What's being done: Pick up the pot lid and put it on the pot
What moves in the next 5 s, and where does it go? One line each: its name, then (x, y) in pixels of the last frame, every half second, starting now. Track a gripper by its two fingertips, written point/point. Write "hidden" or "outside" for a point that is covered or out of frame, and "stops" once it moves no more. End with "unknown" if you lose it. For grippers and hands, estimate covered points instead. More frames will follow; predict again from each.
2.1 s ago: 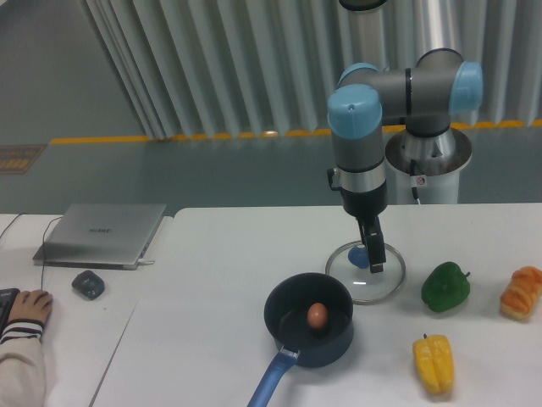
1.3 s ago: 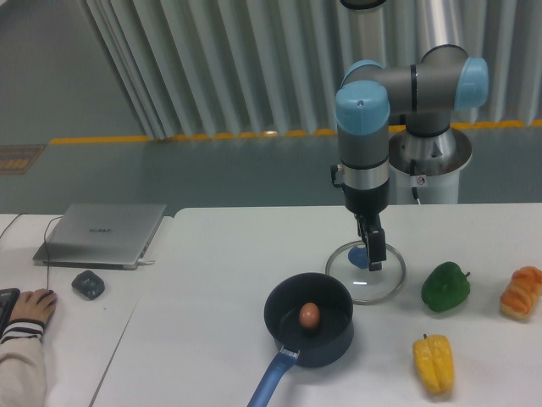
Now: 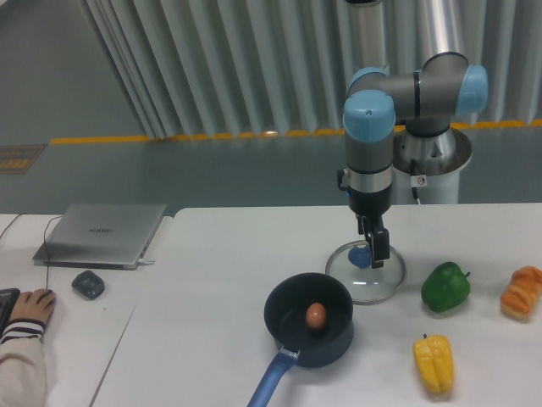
black robot gripper: (378, 266)/(363, 235) (383, 262)/(368, 231) (395, 249)/(386, 222) (402, 242)/(395, 216) (406, 238)/(402, 213) (407, 235)/(406, 211) (409, 233)/(408, 208) stops

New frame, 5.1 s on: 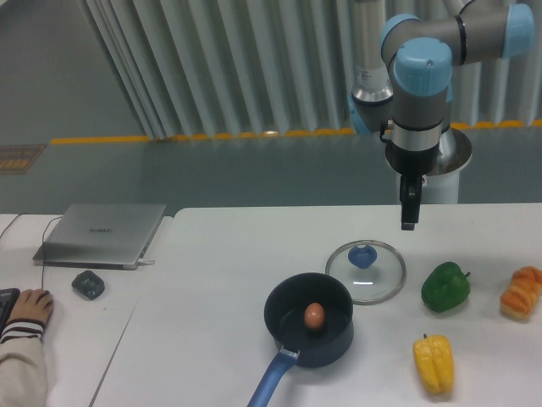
black robot gripper: (408, 229)/(408, 205) (407, 229)/(407, 205) (396, 232)/(394, 208) (384, 234)/(380, 211) (372, 241)/(369, 219) (366, 249)/(366, 225) (361, 252)/(364, 226) (357, 255)/(363, 228) (355, 265)/(362, 235) (353, 275)/(361, 242) (353, 275)/(362, 242)

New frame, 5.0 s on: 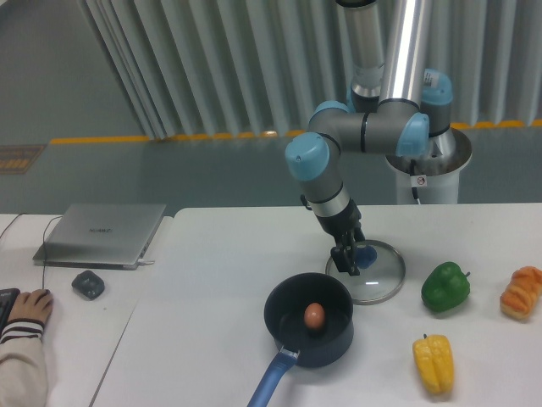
glass lid with blue knob: (365, 271) (365, 271) (365, 271) (365, 271) (365, 270) (366, 269) (370, 266) (372, 256) (370, 246) (357, 246) (339, 252)
black robot gripper: (353, 275)/(362, 242) (355, 274)/(366, 241) (355, 273)/(365, 240) (357, 271)/(364, 245) (357, 270)/(365, 248) (358, 270)/(366, 247) (363, 267)/(370, 244) (366, 258)/(372, 235) (366, 248)/(370, 226) (356, 247)/(357, 225) (341, 253)/(339, 231)

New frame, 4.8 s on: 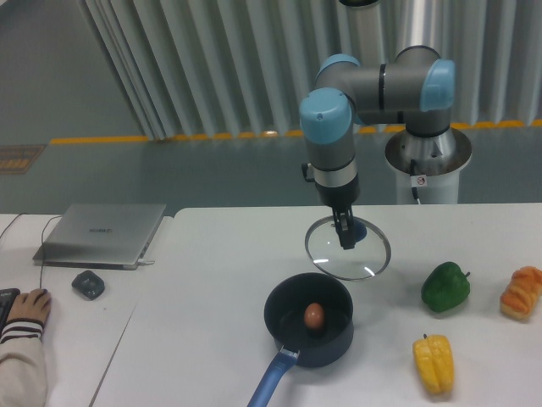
glass lid with blue knob: (347, 248) (329, 259) (326, 261) (318, 266) (309, 275) (303, 285) (301, 290) (301, 292) (299, 293) (300, 295) (300, 299)
black robot gripper: (349, 248)/(348, 226) (332, 258)/(327, 237) (330, 260)/(322, 241) (324, 263)/(311, 246) (318, 268)/(300, 253) (315, 272)/(290, 260) (313, 276)/(286, 264) (311, 279)/(284, 266) (309, 282)/(281, 269) (307, 286)/(280, 274) (307, 290)/(276, 279)

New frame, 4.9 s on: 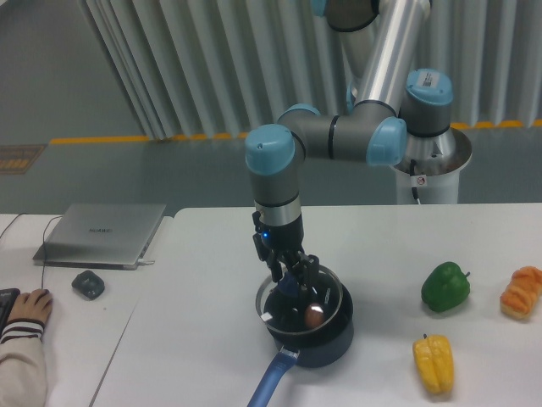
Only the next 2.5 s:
glass lid with blue knob: (299, 298) (304, 306) (305, 306) (310, 295) (311, 293) (312, 291)
dark pot with blue handle: (306, 326) (306, 326) (306, 325) (309, 313) stops
brown egg: (314, 316) (314, 316) (315, 316) (318, 305) (319, 301) (320, 298)
black robot gripper: (307, 289)/(276, 279) (309, 293)/(274, 282) (315, 280)/(281, 266) (328, 261)/(302, 241) (357, 243)/(342, 221) (380, 228)/(373, 205)

